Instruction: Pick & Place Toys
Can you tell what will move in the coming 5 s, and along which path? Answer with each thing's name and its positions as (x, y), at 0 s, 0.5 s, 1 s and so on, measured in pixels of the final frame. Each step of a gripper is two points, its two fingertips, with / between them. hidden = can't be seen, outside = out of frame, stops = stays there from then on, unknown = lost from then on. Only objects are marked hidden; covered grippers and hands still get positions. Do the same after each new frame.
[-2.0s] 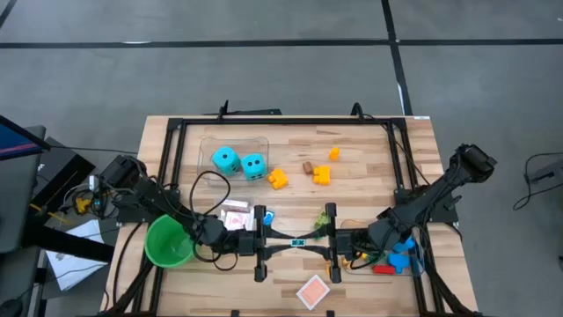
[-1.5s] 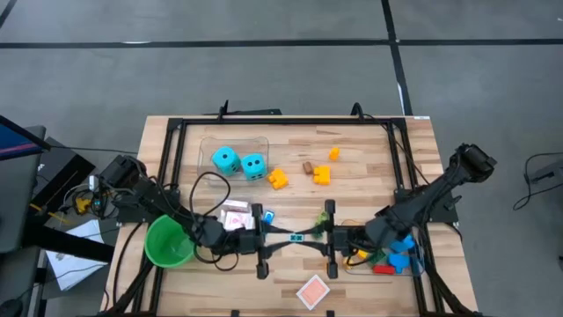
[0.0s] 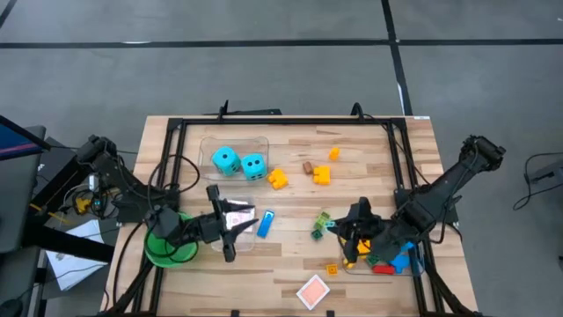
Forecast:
light blue brick: (331, 225) hidden hidden hidden hidden (357, 262) hidden hidden (358, 262) stops
robot's left gripper: (257, 206)/(260, 218) (267, 191)/(270, 202) (274, 187)/(276, 199) (275, 187)/(276, 199) (275, 188)/(276, 200) (275, 188)/(276, 200) (275, 189)/(277, 200) (273, 215)/(272, 227) (274, 230)/(269, 251) (310, 227)/(303, 253) (327, 235)/(318, 257)
robot's right gripper: (328, 228)/(330, 224) (350, 242)/(352, 240) (359, 248)/(362, 246) (362, 249)/(364, 247) (361, 250)/(365, 247) (355, 248)/(360, 245) (338, 257)/(340, 250) (339, 267)/(341, 256) (332, 270)/(338, 241) stops

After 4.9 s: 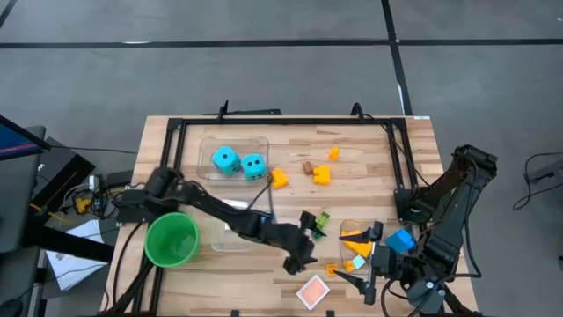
robot's left gripper: (326, 235)/(317, 258) (321, 228)/(313, 247) (319, 235)/(311, 253) (315, 236)/(307, 253) (307, 234)/(300, 250) (315, 237)/(307, 254) (319, 231)/(311, 247) (320, 227)/(313, 243) (317, 228)/(309, 243) stops

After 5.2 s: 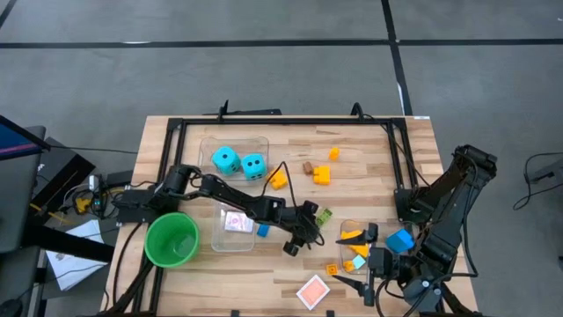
dark green square brick: hidden (316, 259) (317, 270) (318, 272) (319, 273) (320, 274) (330, 271) (353, 247) hidden hidden hidden
robot's left gripper: (318, 231)/(313, 241) (322, 254)/(315, 266) (323, 270)/(314, 281) (324, 274)/(315, 285) (325, 274)/(316, 284) (325, 273)/(316, 284) (318, 253)/(307, 268) (301, 233)/(294, 248) (286, 220)/(277, 237) (271, 214)/(262, 232) (270, 215)/(261, 232)
robot's right gripper: (332, 275)/(336, 243) (332, 275)/(334, 243) (331, 297)/(325, 264) (313, 286)/(312, 256) (311, 283)/(311, 255) (313, 277)/(313, 266) (317, 281)/(317, 269) (345, 251)/(348, 240) (366, 246)/(371, 238) (371, 258)/(377, 250) (370, 260)/(377, 251)

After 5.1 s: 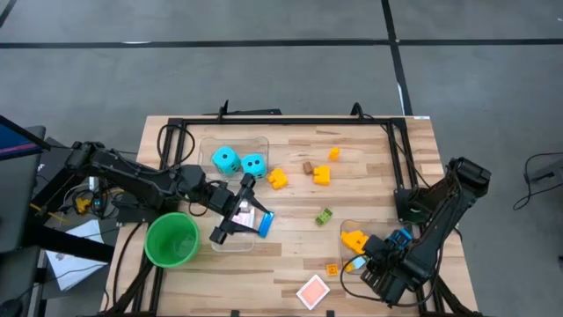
robot's left gripper: (270, 215)/(261, 233) (270, 215)/(261, 233) (270, 215)/(261, 233) (266, 227)/(256, 245) stops
robot's right gripper: (370, 260)/(377, 251) (368, 259)/(376, 248) (348, 258)/(353, 244) (334, 245)/(341, 228) (336, 192)/(355, 180) (324, 159)/(341, 151) (327, 151)/(343, 146) (329, 152)/(345, 148) (329, 156)/(343, 151) (330, 155)/(338, 152) (329, 157)/(335, 155)

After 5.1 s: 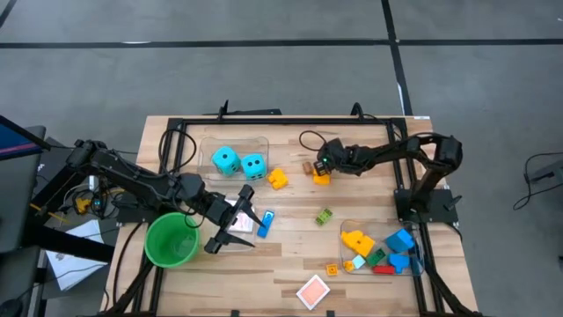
small rounded yellow block: hidden hidden (349, 213) (362, 244) (372, 262) (376, 260) (381, 258) (387, 256) (381, 251) (368, 243) (368, 243)
robot's right gripper: (329, 158)/(334, 156) (330, 158)/(336, 155) (339, 205)/(343, 200) (358, 255)/(359, 249) (375, 268)/(378, 261) (378, 266)/(381, 259) (392, 263)/(398, 258) (395, 263)/(402, 258) (395, 263)/(404, 255) (389, 269)/(396, 259) (358, 246)/(364, 233)

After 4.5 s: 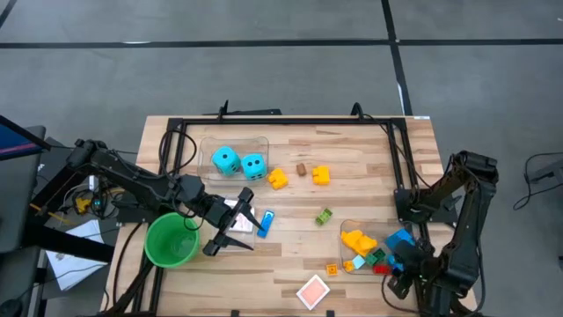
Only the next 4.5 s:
robot's right gripper: (389, 269)/(396, 259) (358, 246)/(364, 233) (321, 214)/(337, 197) (313, 183)/(333, 172) (310, 186)/(329, 175) (311, 172)/(332, 167) (314, 171)/(333, 168) (312, 173)/(331, 169) (312, 177)/(331, 173) (311, 179)/(331, 174)

